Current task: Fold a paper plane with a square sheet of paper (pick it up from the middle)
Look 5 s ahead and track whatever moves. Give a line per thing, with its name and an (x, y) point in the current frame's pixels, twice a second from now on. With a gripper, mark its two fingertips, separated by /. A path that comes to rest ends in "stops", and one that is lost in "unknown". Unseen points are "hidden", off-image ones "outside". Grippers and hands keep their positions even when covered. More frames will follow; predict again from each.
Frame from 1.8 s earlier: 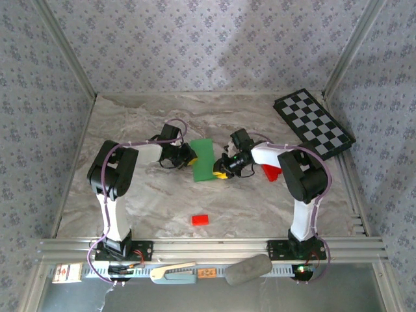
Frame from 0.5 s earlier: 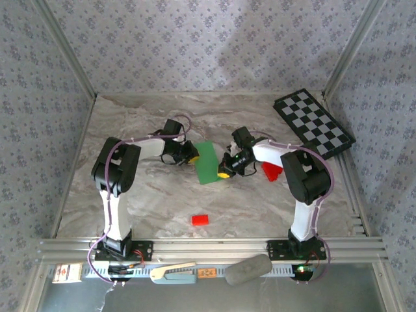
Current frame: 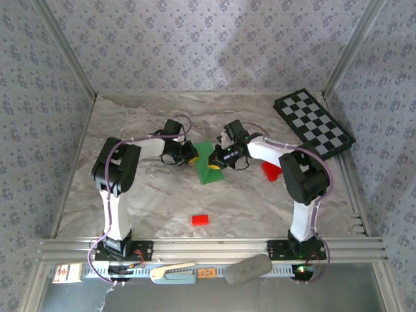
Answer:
robot's left gripper: (197, 159)/(198, 158) (197, 159)/(198, 158) (197, 159)/(199, 158) (197, 159)/(199, 158) (197, 159)/(199, 158) (197, 159)/(199, 158) (197, 159)/(198, 158) (197, 159)/(198, 158) (197, 159)/(198, 158) (195, 158)/(197, 157) (187, 152)/(188, 150)
robot's right gripper: (209, 166)/(209, 166) (204, 166)/(204, 166) (204, 165)/(204, 165) (203, 166)/(203, 166) (202, 167)/(203, 167) (202, 167)/(202, 167) (202, 167)/(202, 167) (202, 167)/(203, 167) (202, 167)/(203, 167) (200, 166)/(204, 168) (198, 165)/(204, 167)

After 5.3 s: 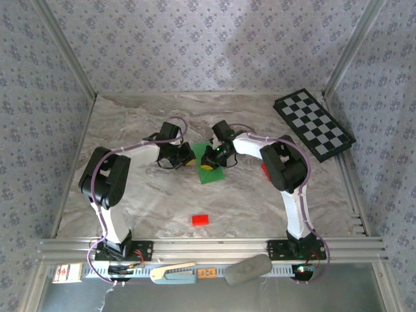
robot's left gripper: (194, 160)/(195, 160) (199, 163)/(199, 163) (198, 166)/(198, 166) (197, 166)/(197, 166) (197, 166)/(197, 166) (197, 163)/(197, 163) (199, 167)/(199, 167) (202, 170)/(203, 170) (202, 173)/(203, 173) (201, 177)/(201, 177) (195, 183)/(195, 183)

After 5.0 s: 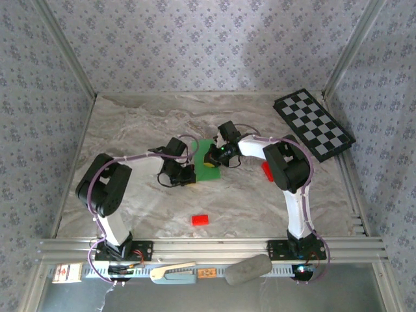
robot's left gripper: (195, 183)/(195, 183) (200, 170)/(200, 170) (199, 173)/(200, 173) (199, 174)/(199, 173) (199, 174)/(199, 174) (199, 174)/(199, 174) (199, 174)/(199, 174) (202, 170)/(203, 170) (208, 170)/(208, 170) (206, 173)/(206, 173) (199, 179)/(199, 179)
robot's right gripper: (206, 164)/(206, 164) (206, 164)/(206, 164) (205, 163)/(205, 163) (206, 165)/(206, 165) (205, 167)/(205, 168) (223, 156)/(223, 156) (210, 159)/(211, 159) stops

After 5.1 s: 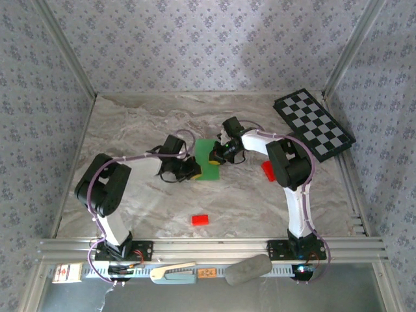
green folded paper: (207, 159) (207, 159) (207, 159) (208, 159) (208, 159) (208, 159) (207, 158) (206, 158) (205, 158) (203, 143) (203, 136)
robot's left gripper: (201, 174)/(201, 174) (207, 169)/(207, 169) (203, 175)/(203, 175) (197, 174)/(199, 174) (201, 159)/(202, 159) (198, 162)/(199, 162) (198, 162)/(199, 162) (198, 162)/(199, 162) (192, 162)/(196, 160) (189, 154)/(197, 143) (198, 145)/(202, 136)
robot's right gripper: (211, 162)/(211, 162) (211, 162)/(211, 162) (211, 163)/(211, 163) (211, 161)/(212, 161) (212, 151)/(218, 155) (211, 158)/(218, 162) (209, 159)/(216, 163) (207, 158)/(211, 161) (209, 160)/(209, 160) (207, 140)/(207, 140) (206, 136)/(206, 136)

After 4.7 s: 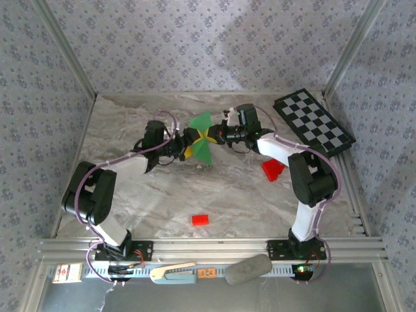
green folded paper: (202, 137) (202, 136) (199, 140) (189, 141) (189, 152) (193, 155) (193, 155) (199, 156) (207, 159) stops
robot's left gripper: (195, 149)/(202, 137) (198, 143)/(201, 137) (195, 144)/(195, 144) (183, 144)/(183, 144) (190, 157)/(194, 157) (188, 149)/(201, 146) (160, 159)/(175, 151) (165, 161)/(177, 152) (181, 171)/(191, 162) (191, 174)/(198, 168) (194, 175)/(199, 171)
robot's right gripper: (205, 135)/(205, 135) (207, 135)/(207, 136) (213, 135)/(217, 141) (236, 132)/(248, 139) (247, 138)/(259, 146) (237, 141)/(248, 147) (192, 156)/(201, 157) (198, 164)/(208, 164) (209, 159)/(217, 160) (211, 163)/(219, 165) (211, 162)/(218, 165)

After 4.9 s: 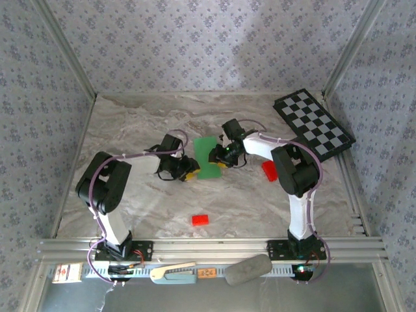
robot's left gripper: (194, 175)/(199, 171) (198, 174)/(202, 171) (198, 167)/(203, 162) (199, 165)/(203, 161) (200, 164)/(200, 164) (200, 161)/(200, 161) (200, 163)/(200, 163) (200, 163)/(200, 163) (199, 164)/(199, 164) (192, 165)/(196, 161) (193, 152)/(198, 148)
robot's right gripper: (211, 163)/(218, 165) (211, 162)/(218, 165) (211, 162)/(218, 165) (211, 162)/(218, 165) (210, 156)/(221, 158) (209, 165)/(221, 157) (203, 175)/(211, 161) (204, 171)/(210, 161) (204, 171)/(209, 162) (204, 170)/(204, 169) (201, 177)/(201, 177)

